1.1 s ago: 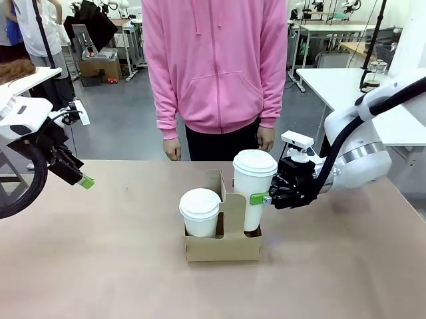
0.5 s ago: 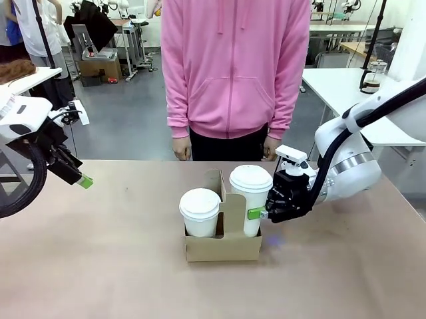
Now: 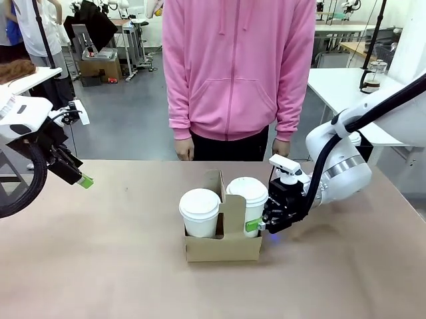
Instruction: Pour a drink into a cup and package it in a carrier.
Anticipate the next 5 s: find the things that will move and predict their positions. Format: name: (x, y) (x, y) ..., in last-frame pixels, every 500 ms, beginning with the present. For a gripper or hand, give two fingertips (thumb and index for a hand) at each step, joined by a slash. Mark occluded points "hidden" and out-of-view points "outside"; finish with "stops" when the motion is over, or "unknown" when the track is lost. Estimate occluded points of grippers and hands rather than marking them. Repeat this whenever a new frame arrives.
white lidded paper cup: (246, 213) (246, 215) (245, 216) (244, 217) (244, 217) (244, 217) (244, 217) (244, 217) (244, 217) (245, 213) (256, 178)
white lidded paper cup: (201, 219) (201, 219) (202, 218) (202, 219) (202, 220) (202, 220) (202, 220) (202, 220) (202, 220) (202, 214) (224, 181)
brown cardboard cup carrier: (222, 226) (222, 226) (222, 225) (222, 226) (222, 227) (222, 227) (222, 227) (222, 227) (222, 227) (222, 221) (237, 189)
hand on the left: (192, 159)/(187, 161) (182, 160)/(177, 163) (180, 161)/(175, 164) (179, 160)/(174, 164) (179, 160)/(175, 163) (181, 160)/(175, 162) (182, 159)/(176, 162) (182, 159)/(177, 162) (221, 124)/(218, 130) (226, 157)/(222, 166) (246, 147)/(245, 156)
hand on the right: (274, 155)/(276, 159) (260, 118)/(258, 125) outside outside outside outside outside (258, 139)/(259, 147) (268, 150)/(263, 158) (267, 142)/(264, 148) (266, 137)/(264, 142)
robot's right gripper: (228, 209)/(246, 225) (228, 212)/(246, 229) (233, 205)/(252, 225) (258, 181)/(274, 202) (315, 159)/(326, 174) (373, 159)/(373, 169) (381, 168)/(376, 178) stops

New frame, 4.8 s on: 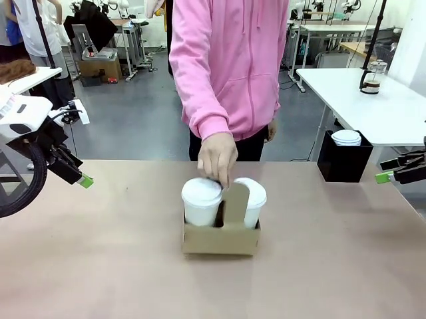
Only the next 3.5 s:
white lidded paper cup: (245, 210) (272, 131) (300, 79) (334, 74) (360, 77) (366, 79) (372, 81) (376, 82)
white lidded paper cup: (202, 210) (257, 137) (308, 87) (353, 77) (381, 75) hidden hidden hidden
brown cardboard cup carrier: (222, 218) (261, 145) (300, 94) (341, 82) (370, 81) (375, 82) (380, 83) (383, 84)
hand on the left: (228, 177)/(225, 187) (274, 102)/(274, 109) (315, 54)/(318, 60) (354, 52)/(356, 57) (366, 63)/(368, 68) (330, 88)/(333, 93) (294, 113)/(298, 118) (273, 128)/(277, 133)

